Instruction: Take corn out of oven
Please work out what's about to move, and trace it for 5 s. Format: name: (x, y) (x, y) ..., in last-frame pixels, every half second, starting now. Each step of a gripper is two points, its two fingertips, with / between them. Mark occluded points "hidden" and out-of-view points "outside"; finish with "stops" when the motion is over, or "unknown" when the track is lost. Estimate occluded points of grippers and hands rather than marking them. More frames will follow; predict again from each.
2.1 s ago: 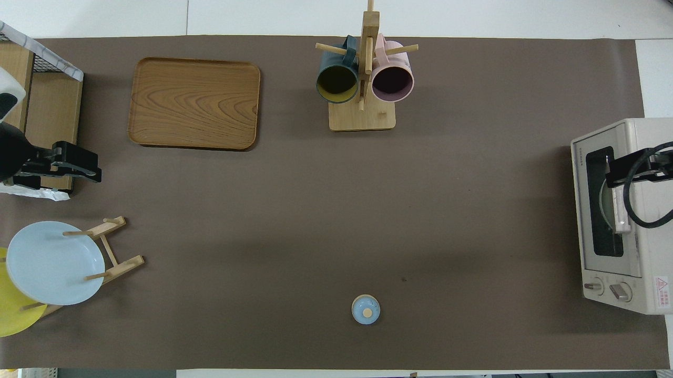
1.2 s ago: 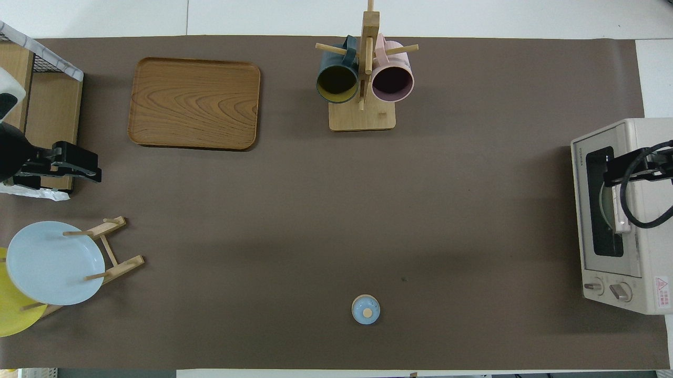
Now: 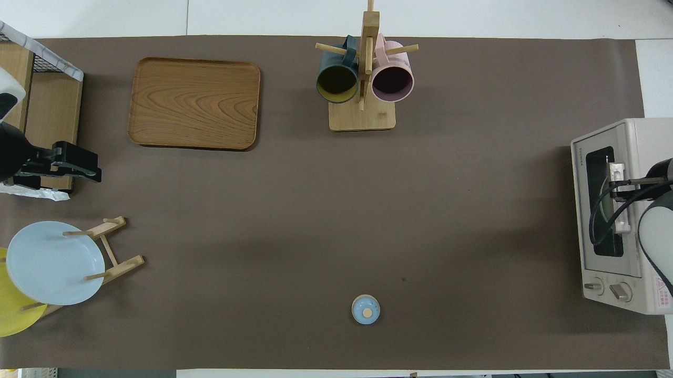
toaster oven door: (608, 200) (608, 200) (604, 200) (588, 201) (572, 202) (549, 205) stops
light green plate: hidden hidden hidden (634, 200) hidden hidden hidden hidden hidden (599, 198) (599, 198)
yellow corn cob: hidden hidden hidden (616, 200) hidden hidden hidden hidden hidden (588, 204) (588, 204)
robot's right gripper: (620, 196)/(620, 196) (619, 199)/(619, 199) (614, 199)/(613, 199) (578, 199)/(577, 199) (529, 196)/(529, 196) (509, 197)/(509, 198) (503, 198)/(503, 198) (491, 191)/(491, 191) (531, 200)/(519, 199) (572, 212)/(558, 210) (570, 210)/(554, 208)

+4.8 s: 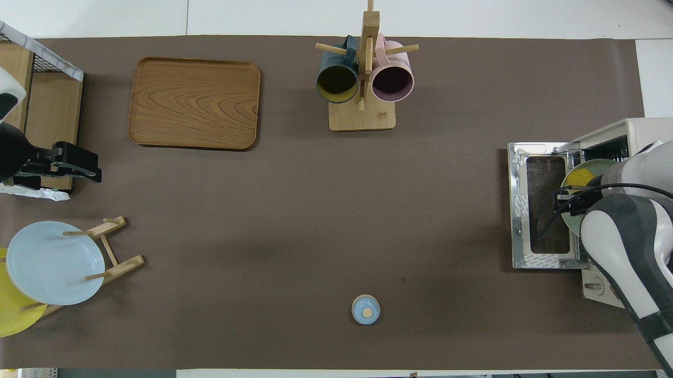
light green plate: (599, 198) (599, 198) (600, 199) (603, 202) hidden hidden (442, 197) (398, 203) (390, 208) stops
yellow corn cob: (588, 204) (588, 204) (588, 204) (594, 207) hidden hidden (450, 196) (407, 206) (397, 209) stops
robot's left gripper: (94, 174)/(37, 182) (94, 174)/(36, 182) (94, 174)/(36, 182) (94, 174)/(36, 182) (94, 174)/(36, 182) (94, 174)/(37, 182) (95, 174)/(37, 181) (96, 168)/(38, 175) (101, 165)/(43, 172) (173, 179)/(119, 178) (241, 191)/(191, 190)
robot's right gripper: (571, 211)/(556, 209) (568, 209)/(552, 208) (565, 209)/(549, 209) (564, 209)/(562, 209) (524, 203)/(522, 204) (449, 198)/(448, 198) (372, 205)/(371, 205) (354, 207)/(351, 207) (381, 189)/(361, 187) (450, 190)/(445, 190) (496, 190)/(496, 190)

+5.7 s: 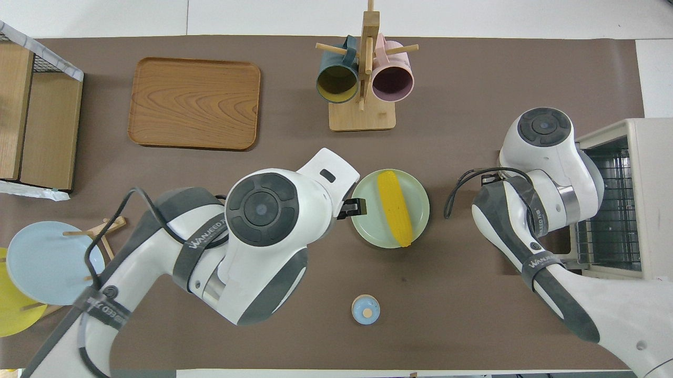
toaster oven door: (545, 205) (568, 203) (591, 201) (608, 200) stops
yellow corn cob: (394, 209) (394, 209) (394, 209) (387, 205) (357, 188) (327, 172) (283, 150) (221, 116) (215, 98) stops
robot's left gripper: (362, 206)/(318, 212) (395, 199)/(354, 209) (412, 197)/(373, 204) (412, 211)/(376, 217) (404, 199)/(382, 204) (382, 182)/(361, 187) (288, 137)/(265, 141) (230, 112)/(209, 113) (225, 92)/(206, 92) (222, 84)/(188, 84) (172, 91)/(128, 92)
robot's right gripper: (512, 192)/(511, 192) (590, 195)/(587, 195) (626, 198)/(619, 199) outside/(647, 198) outside/(634, 201) outside/(619, 198) (644, 183)/(586, 185) (646, 181)/(589, 183) (662, 178)/(603, 180) stops

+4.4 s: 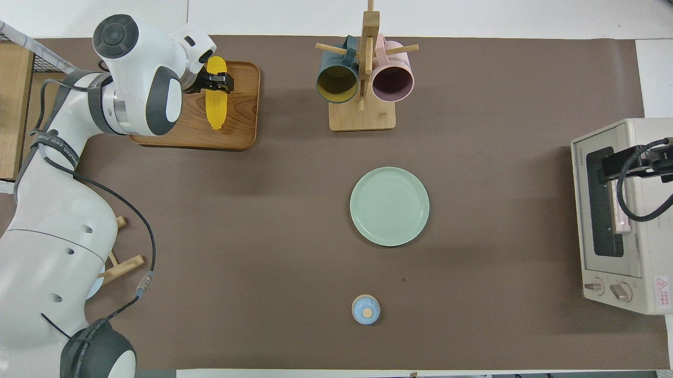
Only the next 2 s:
robot's left gripper: (226, 87)/(199, 87) (187, 83)/(146, 85) (116, 123)/(62, 126) (81, 186)/(21, 189) (104, 179)/(46, 180)

